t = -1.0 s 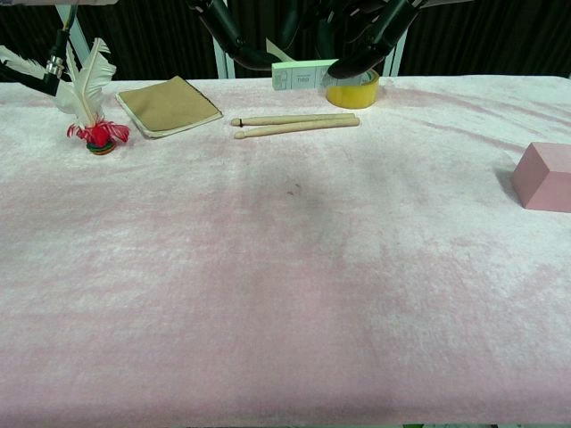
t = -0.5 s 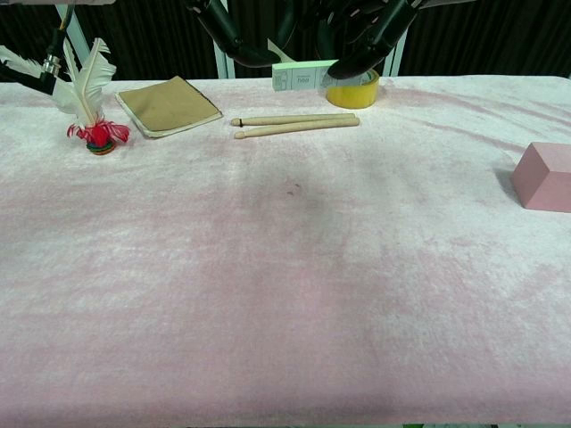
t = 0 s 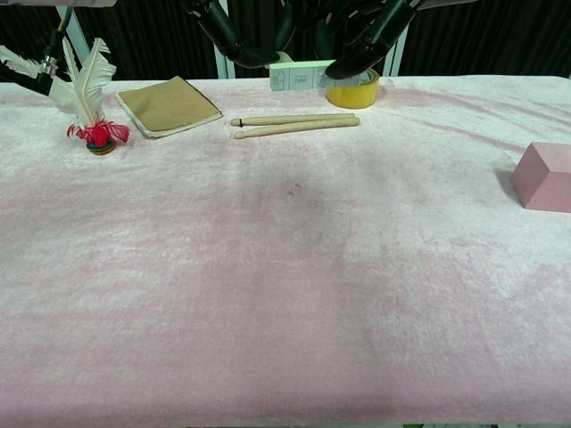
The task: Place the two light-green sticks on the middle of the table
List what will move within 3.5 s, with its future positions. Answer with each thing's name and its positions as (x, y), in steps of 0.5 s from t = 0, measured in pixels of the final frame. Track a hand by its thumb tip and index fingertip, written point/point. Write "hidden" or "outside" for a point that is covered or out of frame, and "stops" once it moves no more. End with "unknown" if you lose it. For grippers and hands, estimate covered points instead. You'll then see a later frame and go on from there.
light-green sticky note pad: (319, 75) (323, 71) (377, 73) (413, 117) (395, 189) (387, 231) (393, 245) (393, 245)
light-green paper strip: (286, 61) (286, 60) (234, 49) (181, 89) (199, 168) (225, 225) (213, 245) (213, 245)
left robot hand: (278, 58)/(279, 49) (278, 57)/(280, 49) (223, 44)/(222, 37) (170, 84)/(168, 77) (188, 163)/(187, 157) (220, 213)/(236, 185) (186, 171)/(229, 104) (141, 90)/(181, 15)
right robot hand: (326, 71)/(325, 60) (333, 68)/(331, 56) (389, 70)/(386, 58) (425, 115)/(421, 104) (403, 189)/(403, 178) (398, 228)/(387, 193) (463, 193)/(438, 118) (542, 127)/(526, 46)

